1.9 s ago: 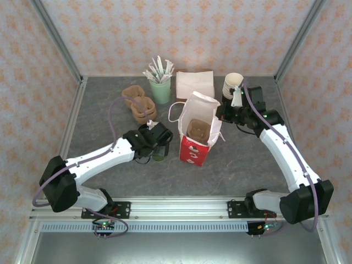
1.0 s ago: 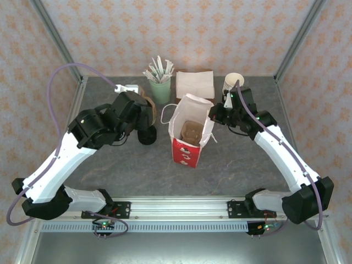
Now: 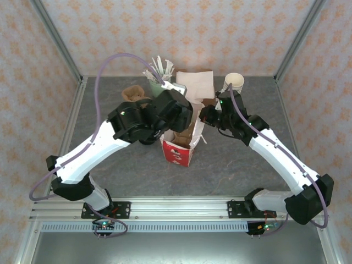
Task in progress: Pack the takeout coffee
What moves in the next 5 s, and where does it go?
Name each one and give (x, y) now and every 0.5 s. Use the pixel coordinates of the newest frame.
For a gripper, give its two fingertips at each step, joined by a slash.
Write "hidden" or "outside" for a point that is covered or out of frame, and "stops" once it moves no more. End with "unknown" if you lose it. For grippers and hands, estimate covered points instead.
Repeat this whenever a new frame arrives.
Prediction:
red and white paper bag: (182, 130) (181, 135) (180, 140) (180, 144) (181, 142) (182, 140) (181, 140) (180, 139) (181, 139) (179, 135) (178, 135)
green coffee cup with black lid: hidden hidden hidden (184, 136) (184, 136) (184, 136) (183, 136) (181, 136) (181, 135) (180, 130) (181, 126)
brown pulp cup carrier: (184, 135) (183, 138) (182, 142) (181, 144) (182, 142) (183, 141) (182, 141) (181, 141) (181, 141) (180, 141) (178, 140)
robot's left gripper: (170, 109)/(186, 113) (175, 119)/(189, 123) (177, 124)/(190, 129) (176, 127)/(188, 131) (174, 126)/(187, 130) (174, 126)/(187, 129) (174, 126)/(186, 130) (171, 128)/(184, 132) (171, 126)/(184, 129) (170, 124)/(183, 126) (171, 120)/(184, 122)
robot's right gripper: (201, 113)/(201, 114) (200, 118)/(201, 119) (198, 124)/(198, 124) (196, 121)/(198, 122) (196, 101)/(204, 103) (189, 103)/(197, 102) (187, 106)/(194, 103) (185, 110)/(191, 107) (189, 109)/(190, 109) (192, 106)/(193, 106) (193, 109)/(194, 109)

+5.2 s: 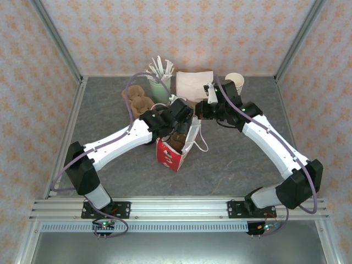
robot's left gripper: (173, 118)/(185, 121) (174, 120)/(186, 122) (175, 121)/(187, 123) (177, 123)/(189, 126) (179, 122)/(190, 126) (180, 123)/(191, 127) (181, 122)/(192, 126) (180, 121)/(191, 125) (180, 121)/(191, 125) (178, 120)/(190, 124) (178, 118)/(189, 122)

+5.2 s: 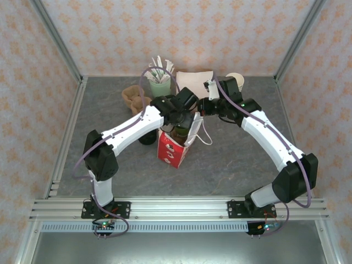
red and white paper bag: (178, 133) (178, 130) (179, 128) (178, 127) (177, 126) (178, 125) (180, 124) (181, 125) stops
green coffee cup with black lid: (183, 125) (182, 123) (180, 120) (179, 117) (179, 114) (181, 111) (182, 113) (184, 115) (184, 117) (184, 119) (183, 120)
brown pulp cup carrier: (180, 135) (180, 133) (180, 131) (180, 129) (180, 128) (181, 126) (182, 126) (183, 127) stops
robot's left gripper: (176, 117)/(188, 121) (174, 115)/(186, 118) (170, 113)/(182, 116) (170, 107)/(183, 110) (170, 107)/(183, 109) (170, 104)/(183, 106) (173, 104)/(185, 106) (175, 107)/(187, 109) (175, 111)/(187, 113) stops

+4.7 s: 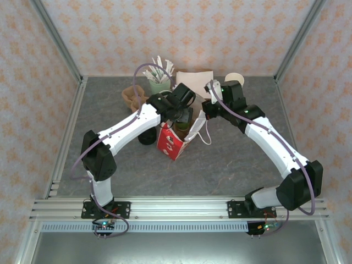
green coffee cup with black lid: (183, 119) (183, 121) (186, 123) (187, 125) (187, 126) (186, 126) (186, 127) (187, 127) (187, 126) stops
robot's left gripper: (174, 112)/(186, 114) (174, 114)/(186, 116) (179, 114)/(190, 117) (181, 120)/(192, 123) (181, 120)/(192, 123) (179, 119)/(193, 123) (178, 118)/(192, 123) (178, 119)/(195, 124) (179, 119)/(196, 124) (178, 118)/(195, 123) (177, 117)/(196, 121)

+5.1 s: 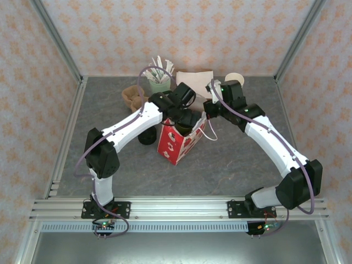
red and white paper bag: (183, 129) (183, 127) (182, 126) (185, 123) (186, 122) (186, 122) (186, 122) (186, 122) (187, 123) (189, 126) (192, 132)
green coffee cup with black lid: (186, 123) (186, 120) (187, 120) (188, 119) (189, 118) (189, 118) (189, 118) (189, 118) (189, 119) (190, 122) (191, 128)
brown pulp cup carrier: (184, 131) (184, 130) (185, 130) (186, 129) (186, 128) (186, 128) (186, 128) (186, 128) (188, 129) (190, 132) (193, 136)
robot's left gripper: (176, 116)/(195, 120) (178, 114)/(196, 116) (183, 114)/(200, 114) (188, 112)/(204, 111) (187, 102)/(204, 101) (153, 68)/(174, 63) (130, 64)/(151, 58) (136, 55)/(157, 52) (145, 61)/(163, 59) (147, 57)/(162, 56) (151, 65)/(161, 65)
robot's right gripper: (205, 105)/(205, 105) (205, 103)/(206, 103) (205, 103)/(205, 103) (208, 99)/(211, 98) (204, 95)/(213, 94) (210, 82)/(225, 86) (207, 105)/(218, 111) (201, 111)/(212, 118) (200, 113)/(206, 116) (206, 116)/(207, 116) (208, 122)/(210, 123)

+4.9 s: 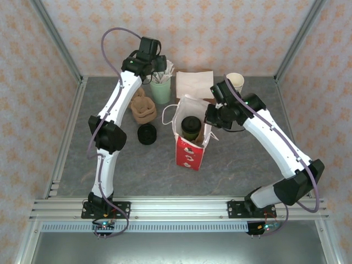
red and white paper bag: (192, 132) (191, 134) (191, 134) (191, 134) (191, 135) (192, 135) (192, 135) (190, 134) (185, 132) (181, 130) (178, 128)
green coffee cup with black lid: (191, 128) (190, 129) (191, 130) (191, 130) (191, 130) (191, 130) (192, 130) (190, 129) (185, 127) (180, 125) (177, 124)
brown pulp cup carrier: (193, 136) (193, 137) (193, 137) (193, 137) (193, 137) (193, 137) (193, 137) (192, 137) (187, 136) (182, 134) (179, 134)
robot's left gripper: (151, 63)/(161, 62) (153, 70)/(160, 69) (153, 72)/(159, 71) (153, 73)/(159, 73) (154, 76)/(158, 76) (153, 73)/(158, 73) (156, 73)/(156, 73) (154, 65)/(154, 65) (143, 47)/(143, 47) (137, 46)/(137, 46) (134, 82)/(134, 82)
robot's right gripper: (208, 121)/(210, 121) (208, 124)/(210, 124) (209, 125)/(211, 125) (209, 125)/(212, 126) (209, 125)/(212, 126) (209, 127)/(212, 128) (209, 128)/(212, 129) (208, 125)/(211, 126) (205, 121)/(206, 122) (200, 117)/(201, 117) (189, 116)/(191, 116)

